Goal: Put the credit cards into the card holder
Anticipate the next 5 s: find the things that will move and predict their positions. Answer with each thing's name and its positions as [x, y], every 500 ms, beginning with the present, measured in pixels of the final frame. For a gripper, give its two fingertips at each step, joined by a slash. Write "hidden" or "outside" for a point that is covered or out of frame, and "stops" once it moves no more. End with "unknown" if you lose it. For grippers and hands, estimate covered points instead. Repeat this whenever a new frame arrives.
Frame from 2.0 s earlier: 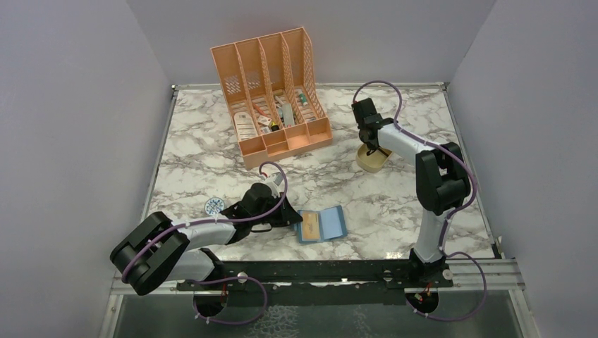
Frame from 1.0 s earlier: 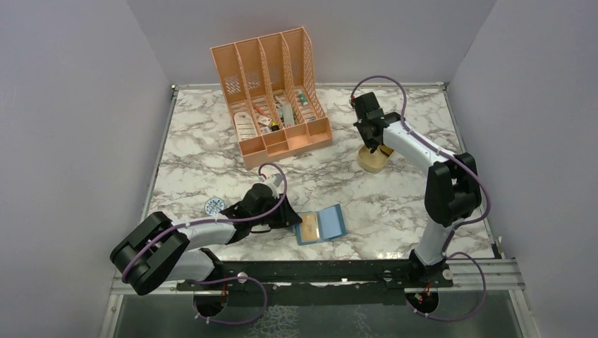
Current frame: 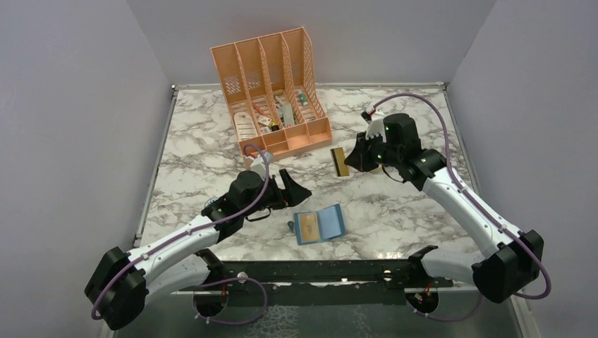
gold card with black stripe: [340, 162] [324, 183] [320, 191] [316, 200] [311, 210] [309, 220] [312, 225] stops
robot's left gripper: [294, 194]/[310, 192] [304, 184]/[311, 183] [309, 183]/[309, 183] [307, 189]/[307, 189] [304, 200]/[304, 200] [304, 208]/[304, 208] [308, 213]/[308, 213] stops
robot's right gripper: [345, 161]/[346, 161] [329, 183]/[330, 183] [328, 190]/[328, 190] [329, 194]/[331, 194] [332, 203]/[337, 204] [333, 214]/[337, 215] [337, 224]/[340, 224] stops

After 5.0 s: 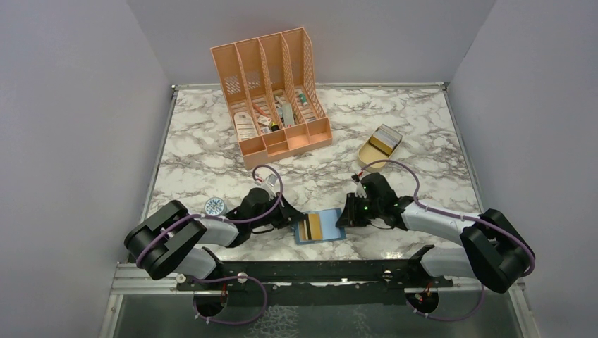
robot's left gripper: [306, 216]/[306, 216] [306, 215]/[306, 215] [307, 214]/[307, 214] [308, 215]/[308, 215] [309, 216]/[309, 216] [309, 215]/[309, 215] [309, 218]/[312, 216] [307, 215]/[316, 212] [308, 222]/[319, 219] stops

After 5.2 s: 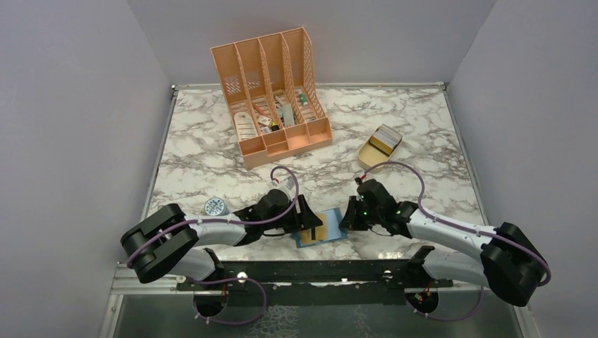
robot's left gripper: [310, 225]/[322, 222] [312, 226]/[324, 223] [315, 226]/[327, 224] [317, 226]/[330, 224] [319, 226]/[332, 224] [321, 227]/[334, 225] [315, 220]/[328, 219] [292, 220]/[308, 219] [288, 225]/[301, 225] [293, 225]/[301, 225] [294, 225]/[304, 225]
robot's right gripper: [340, 225]/[342, 225] [340, 226]/[342, 226] [340, 226]/[341, 226] [340, 226]/[341, 226] [340, 226]/[341, 226] [339, 226]/[341, 226] [338, 220]/[343, 220] [331, 222]/[339, 222] [329, 223]/[338, 224] [326, 223]/[334, 223] [320, 219]/[327, 219]

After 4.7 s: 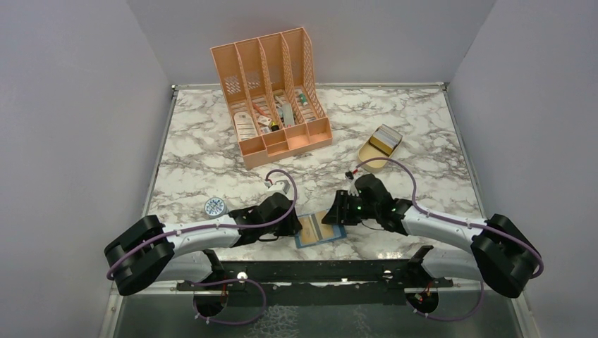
gold card with black stripe: [326, 225] [325, 225] [324, 225] [323, 225] [323, 225] [320, 226] [315, 229] stops
robot's left gripper: [294, 226]/[301, 226] [298, 222]/[307, 222] [297, 221]/[309, 220] [306, 215]/[308, 215] [311, 221]/[311, 221] [314, 223]/[314, 223] [316, 224]/[316, 224] [311, 224]/[311, 224] [285, 208]/[294, 207] [275, 200]/[295, 201] [286, 217]/[300, 218]
robot's right gripper: [323, 221]/[330, 221] [320, 219]/[327, 220] [320, 219]/[327, 219] [320, 219]/[327, 219] [319, 218]/[326, 219] [318, 219]/[324, 219] [314, 219]/[319, 220] [311, 221]/[316, 222] [306, 216]/[311, 216] [306, 187]/[315, 186] [319, 174]/[329, 170]

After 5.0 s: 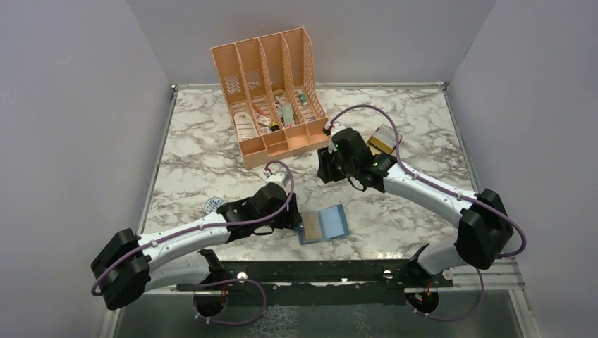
robot's left gripper: [286, 216]/[300, 218] [285, 226]/[299, 227] [279, 224]/[293, 224] [279, 211]/[296, 212] [274, 198]/[299, 204] [271, 197]/[295, 204] [269, 198]/[293, 205] [268, 198]/[292, 204] [268, 198]/[292, 204] [270, 200]/[294, 206] [281, 209]/[299, 214]
robot's right gripper: [319, 174]/[328, 170] [323, 190]/[332, 186] [327, 181]/[337, 177] [344, 158]/[355, 154] [370, 143]/[381, 138] [378, 140]/[387, 134] [377, 141]/[387, 135] [380, 141]/[385, 137] [381, 139]/[385, 137] [379, 139]/[380, 138] [361, 149]/[362, 148]

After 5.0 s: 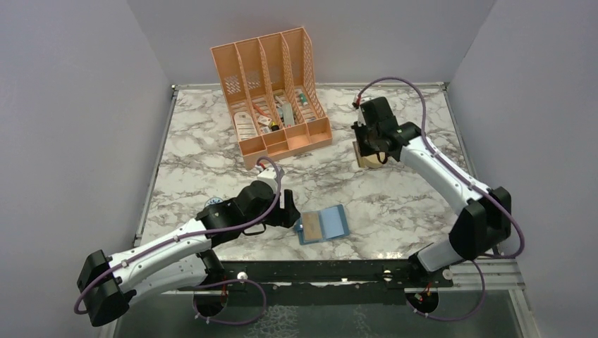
gold card with black stripe: [363, 154] [335, 197] [329, 211] [331, 220] [332, 222] [327, 223] stops
robot's left gripper: [281, 210]/[299, 214] [283, 226]/[298, 228] [289, 226]/[305, 228] [285, 224]/[298, 225] [276, 224]/[287, 225] [281, 222]/[295, 222] [284, 224]/[294, 225] [285, 224]/[293, 225] [283, 224]/[295, 225] [302, 213]/[309, 213] [312, 211]/[314, 211]
robot's right gripper: [360, 149]/[361, 149] [338, 191]/[339, 191] [333, 205]/[333, 205] [334, 213]/[335, 213] [336, 217]/[337, 217] [330, 214]/[330, 214] [325, 217]/[326, 217] [326, 219]/[326, 219] [327, 216]/[327, 216] stops

